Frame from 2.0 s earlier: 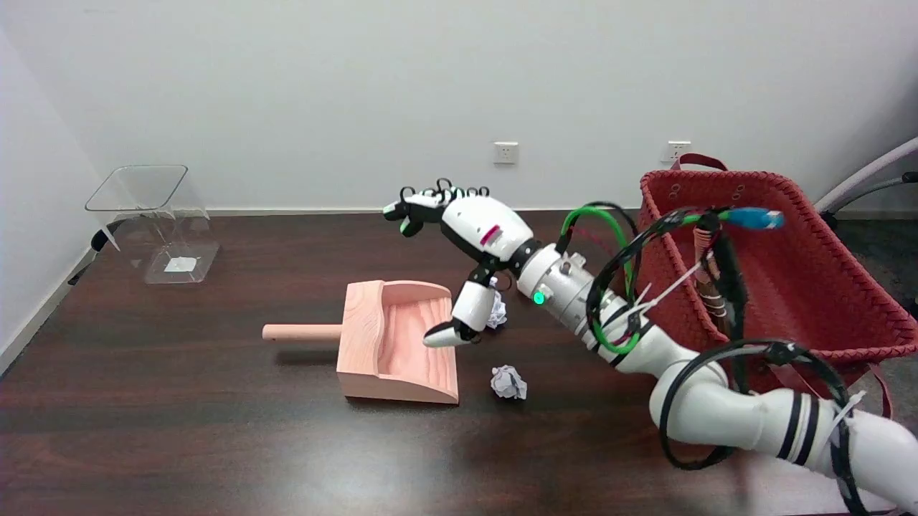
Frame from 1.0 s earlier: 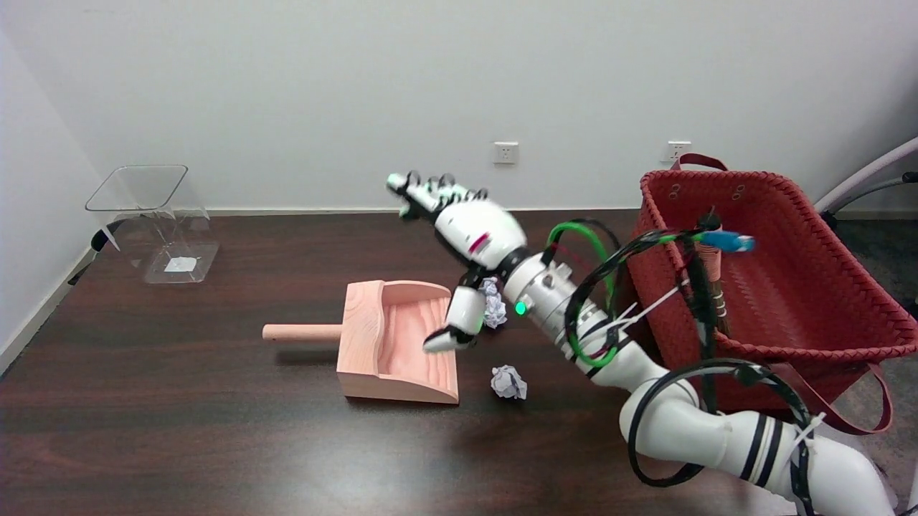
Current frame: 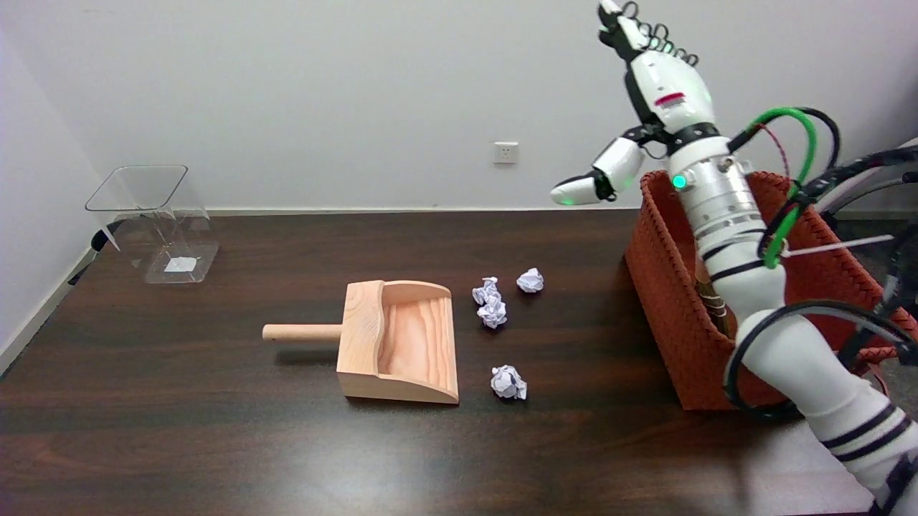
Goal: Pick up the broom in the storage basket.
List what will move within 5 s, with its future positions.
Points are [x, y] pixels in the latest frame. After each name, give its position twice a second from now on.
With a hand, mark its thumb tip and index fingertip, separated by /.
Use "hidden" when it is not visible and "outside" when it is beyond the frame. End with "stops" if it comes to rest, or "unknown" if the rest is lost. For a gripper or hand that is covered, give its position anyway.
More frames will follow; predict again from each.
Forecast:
white five-fingered robot hand: [555, 193]/[604, 4] [623, 219]/[703, 54] [658, 210]/[747, 56] [667, 225]/[752, 84] [661, 249]/[739, 122] [644, 264]/[717, 149] [628, 278]/[696, 175] [640, 247]/[670, 232] [650, 244]/[680, 238] [645, 238]/[674, 235] [628, 242]/[647, 196]

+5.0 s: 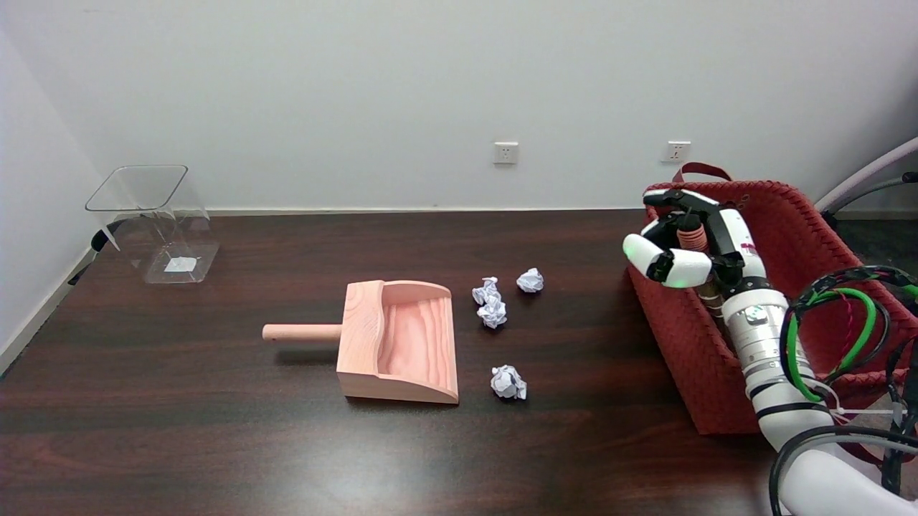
white five-fingered robot hand: [628, 242]/[647, 196] [625, 245]/[656, 185] [640, 250]/[681, 176] [648, 253]/[695, 177] [647, 258]/[696, 186] [649, 249]/[692, 204] [653, 232]/[684, 229] [656, 233]/[665, 213] [656, 239]/[665, 202] [658, 241]/[667, 194] [661, 240]/[668, 190]

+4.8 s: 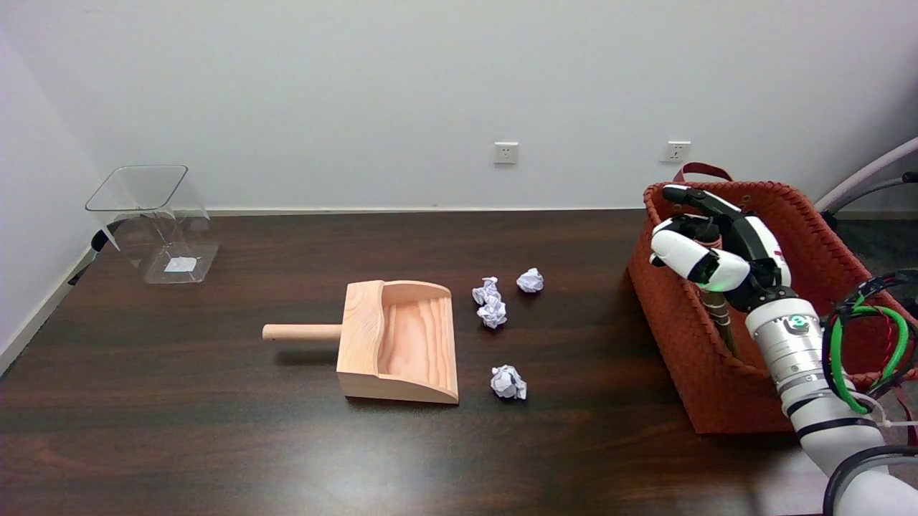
white five-fingered robot hand: [657, 238]/[666, 191] [667, 244]/[673, 189] [676, 248]/[678, 188] [684, 250]/[682, 189] [694, 254]/[685, 196] [700, 255]/[688, 202] [700, 246]/[683, 201] [700, 237]/[678, 200] [702, 231]/[676, 197] [697, 242]/[667, 206] [684, 252]/[678, 239]

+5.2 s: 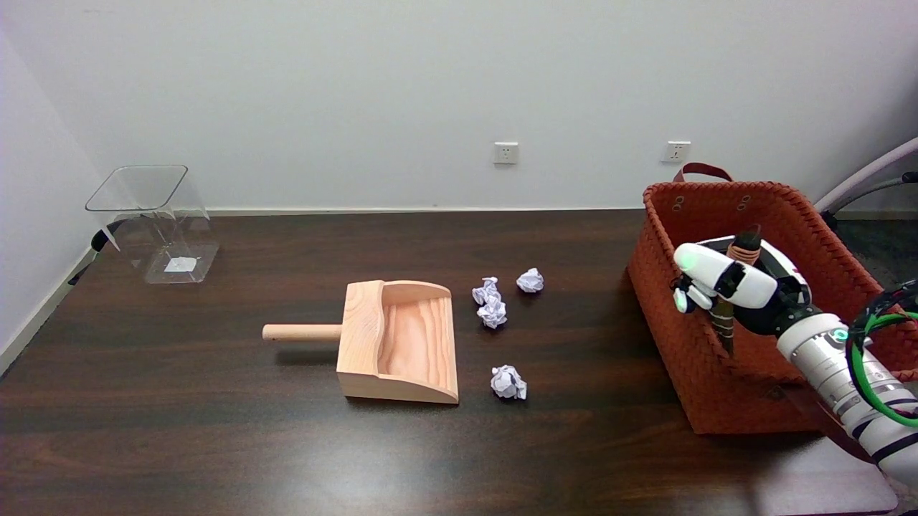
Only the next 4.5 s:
small straw broom: [721, 302] [723, 287] [724, 271] [726, 255] [723, 242] [718, 224] [724, 188] [736, 127] [705, 118] [645, 151]
white five-fingered robot hand: [678, 254]/[688, 257] [689, 234]/[694, 239] [699, 214]/[700, 222] [710, 193]/[706, 205] [694, 188]/[712, 181] [688, 168]/[713, 160] [693, 124]/[720, 118] [705, 58]/[738, 51] [677, 44]/[712, 36] [618, 73]/[651, 64]

